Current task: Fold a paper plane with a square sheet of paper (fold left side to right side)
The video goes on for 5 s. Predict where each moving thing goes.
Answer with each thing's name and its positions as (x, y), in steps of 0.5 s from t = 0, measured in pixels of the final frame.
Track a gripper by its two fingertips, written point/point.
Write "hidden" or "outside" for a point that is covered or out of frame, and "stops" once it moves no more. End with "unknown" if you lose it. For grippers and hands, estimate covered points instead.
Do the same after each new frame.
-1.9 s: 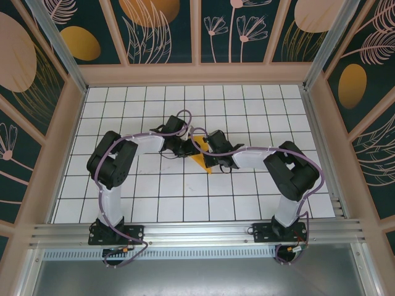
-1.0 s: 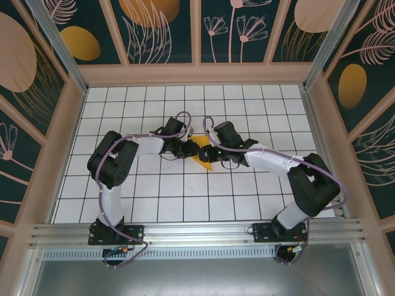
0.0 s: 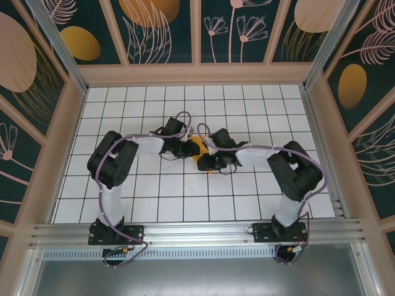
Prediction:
robot's left gripper: (196, 155)/(199, 154) (196, 155)/(199, 154) (196, 155)/(199, 154) (196, 154)/(199, 153) (196, 154)/(199, 153) (193, 150)/(198, 149) (198, 165)/(201, 164) (201, 163)/(204, 162) (201, 164)/(203, 163) (196, 159)/(199, 157) (188, 149)/(191, 147)
robot's right gripper: (199, 167)/(204, 167) (200, 170)/(205, 169) (207, 173)/(209, 173) (206, 164)/(208, 164) (208, 169)/(210, 169) stops

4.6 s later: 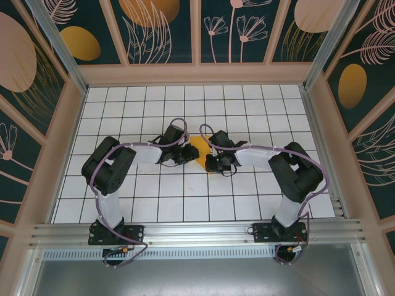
robot's left gripper: (195, 157)/(198, 156) (187, 147)/(190, 146) (176, 139)/(181, 137) (184, 156)/(189, 153) (190, 156)/(195, 153) (194, 154)/(197, 152) (196, 153)/(197, 153) (196, 153)/(197, 152) (195, 152)/(197, 151) (190, 146)/(196, 143) (185, 144)/(189, 141)
robot's right gripper: (209, 169)/(210, 169) (208, 169)/(210, 169) (209, 161)/(214, 161) (206, 154)/(211, 153) (211, 155)/(214, 154) (211, 155)/(214, 154) (203, 159)/(210, 156) (202, 165)/(209, 162) (204, 165)/(209, 163) stops

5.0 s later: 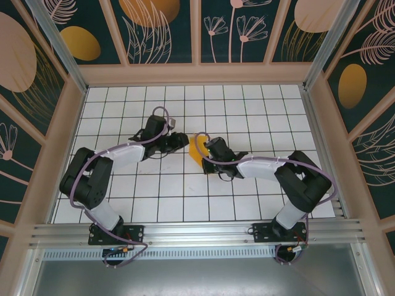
robot's left gripper: (185, 144)/(189, 142) (195, 154)/(199, 152) (198, 154)/(202, 152) stops
robot's right gripper: (205, 163)/(206, 163) (205, 165)/(206, 165) (206, 164)/(207, 164) (205, 164)/(207, 164) (208, 155)/(214, 156) (207, 149)/(212, 150) (208, 150)/(209, 150) (210, 151)/(210, 151) stops

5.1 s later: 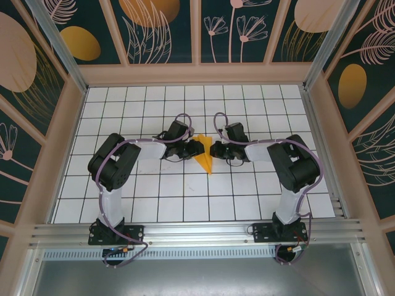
robot's left gripper: (199, 153)/(203, 151) (195, 152)/(201, 150) (201, 143)/(206, 142) stops
robot's right gripper: (210, 152)/(211, 152) (210, 152)/(210, 152) (209, 152)/(210, 152) (209, 152)/(210, 152) (208, 152)/(211, 152) (206, 146)/(211, 147) (198, 159)/(203, 159) (200, 163)/(204, 163) (201, 164)/(205, 165) (201, 165)/(205, 165) (200, 161)/(204, 161)

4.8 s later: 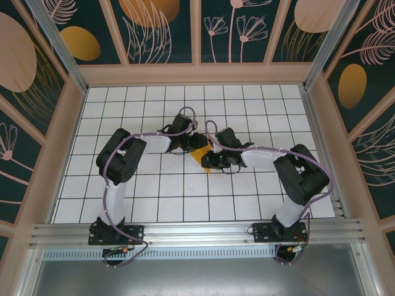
robot's left gripper: (202, 146)/(207, 144) (202, 146)/(207, 144) (202, 146)/(207, 144) (202, 146)/(207, 144) (202, 146)/(207, 144) (203, 147)/(207, 145) (203, 147)/(207, 145) (203, 146)/(208, 144) (202, 143)/(208, 141) (191, 127)/(197, 124) (196, 137)/(201, 135)
robot's right gripper: (202, 164)/(206, 165) (198, 164)/(202, 165) (201, 166)/(205, 167) (203, 169)/(206, 169) (205, 170)/(207, 170) (210, 175)/(212, 175) (208, 163)/(210, 163) stops

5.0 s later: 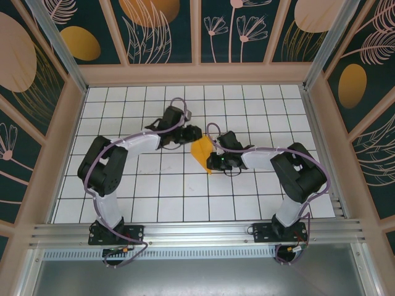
orange paper sheet: (202, 151) (203, 151) (205, 152) (205, 151) (204, 151) (204, 151) (206, 150) (206, 151) (207, 151) (207, 144) (210, 116)
robot's left gripper: (196, 136)/(201, 135) (203, 149)/(207, 148) (208, 155)/(212, 154) (208, 150)/(212, 149) (202, 133)/(205, 131) (195, 129)/(200, 127) (186, 135)/(192, 133) (201, 145)/(206, 143) (207, 143)/(211, 141) (210, 135)/(210, 135) (212, 104)/(213, 104)
robot's right gripper: (208, 166)/(210, 166) (208, 166)/(210, 166) (208, 166)/(210, 166) (208, 166)/(210, 166) (208, 166)/(210, 166) (208, 165)/(210, 165) (215, 148)/(223, 149) (219, 155)/(228, 157) (222, 157)/(230, 159) (228, 152)/(234, 157) (226, 137)/(228, 141)

